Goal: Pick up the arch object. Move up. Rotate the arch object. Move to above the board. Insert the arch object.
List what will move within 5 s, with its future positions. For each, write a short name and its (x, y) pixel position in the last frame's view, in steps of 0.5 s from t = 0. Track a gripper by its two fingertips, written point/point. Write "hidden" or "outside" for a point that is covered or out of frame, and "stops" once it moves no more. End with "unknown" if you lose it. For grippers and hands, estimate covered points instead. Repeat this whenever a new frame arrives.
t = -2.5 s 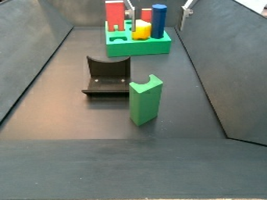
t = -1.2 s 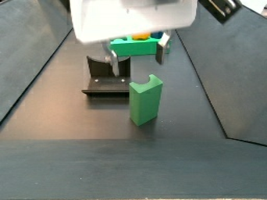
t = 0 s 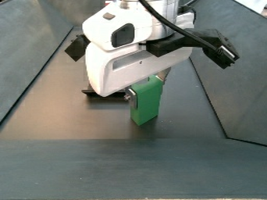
green arch block: (146, 100) (145, 98) (145, 96) (146, 83) (156, 58) (170, 24) (174, 5) (174, 6) (174, 7) stops
gripper: (136, 104)/(155, 94) (137, 100)/(151, 93) (138, 99)/(151, 92) (138, 86)/(153, 79) (148, 61)/(162, 55) (165, 21)/(177, 17) outside (166, 1)/(183, 0) outside/(183, 1) outside/(182, 2) outside/(181, 2)

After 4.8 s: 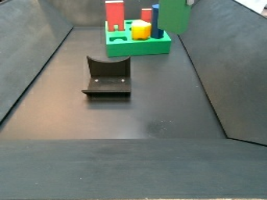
green arch block: (175, 8) (176, 8) (176, 8) (176, 8) (176, 8) (175, 8) (175, 7) (174, 13) (172, 27) (170, 42) (168, 53)
gripper: outside/(182, 2) outside/(180, 3) outside/(178, 3) outside/(174, 3) outside/(171, 3) outside/(168, 2) outside/(166, 1) (182, 0)/(165, 1) (181, 14)/(164, 14) (176, 39)/(161, 40) (172, 58)/(159, 58)

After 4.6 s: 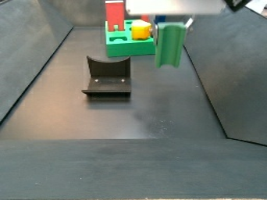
green arch block: (170, 45) (168, 55) (166, 66) (166, 68) stops
gripper: (175, 43)/(161, 44) (172, 62)/(158, 62) (170, 65)/(157, 66) (180, 57)/(149, 57) (184, 39)/(151, 39) (182, 38)/(154, 42) (179, 36)/(157, 45) (174, 34)/(162, 46) (168, 33)/(169, 48) (163, 33)/(174, 48) (158, 34)/(180, 47)

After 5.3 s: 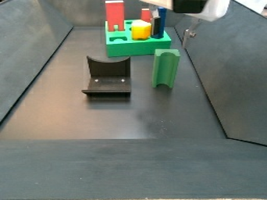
green arch block: (166, 68) (166, 68) (166, 68) (166, 68) (166, 68) (167, 65) (173, 49) (179, 33) hidden hidden hidden
gripper: (156, 35)/(182, 46) (153, 36)/(185, 44) (152, 39)/(185, 42) (152, 46)/(185, 46) (151, 65)/(181, 65) (159, 65)/(173, 66) (163, 51)/(179, 52) (169, 30)/(186, 31) (176, 1)/(195, 2) outside outside

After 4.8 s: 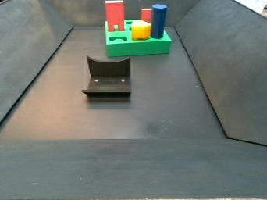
green arch block: hidden hidden hidden hidden hidden hidden hidden (111, 2) (110, 7) (112, 16) (116, 22)
gripper: outside outside outside outside outside outside outside outside (102, 0)/(114, 1) (105, 15)/(116, 15) (111, 20)/(122, 19)

